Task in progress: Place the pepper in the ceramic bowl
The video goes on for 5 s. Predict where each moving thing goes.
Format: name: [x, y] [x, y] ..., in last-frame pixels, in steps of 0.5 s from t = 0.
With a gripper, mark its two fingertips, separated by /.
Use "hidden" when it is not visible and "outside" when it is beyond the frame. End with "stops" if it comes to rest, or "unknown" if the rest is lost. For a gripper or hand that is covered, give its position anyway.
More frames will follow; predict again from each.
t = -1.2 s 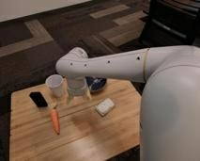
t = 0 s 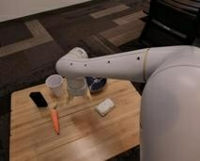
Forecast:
robot gripper: [68, 104]/[91, 100] [68, 104]/[91, 100] [68, 104]/[91, 100] [68, 104]/[91, 100] [68, 104]/[91, 100] [60, 103]/[83, 96] [53, 107]/[76, 98] [47, 111]/[69, 99] [42, 114]/[63, 101] [39, 116]/[59, 104] [41, 119]/[61, 110]

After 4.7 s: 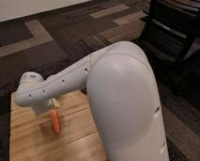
orange pepper: [55, 121] [55, 121] [55, 121] [55, 119] [60, 113] [66, 107] [71, 102] [81, 92] [88, 81] [84, 77] [89, 78]
robot gripper: [39, 118]/[59, 107] [43, 120]/[63, 111] [45, 121]/[64, 113] [48, 118]/[59, 114] [54, 111]/[63, 108] [60, 104]/[70, 102] [66, 100]/[75, 97] [76, 89]/[85, 87] [82, 79]/[92, 77] [77, 75]/[88, 72] [82, 76]/[92, 73]

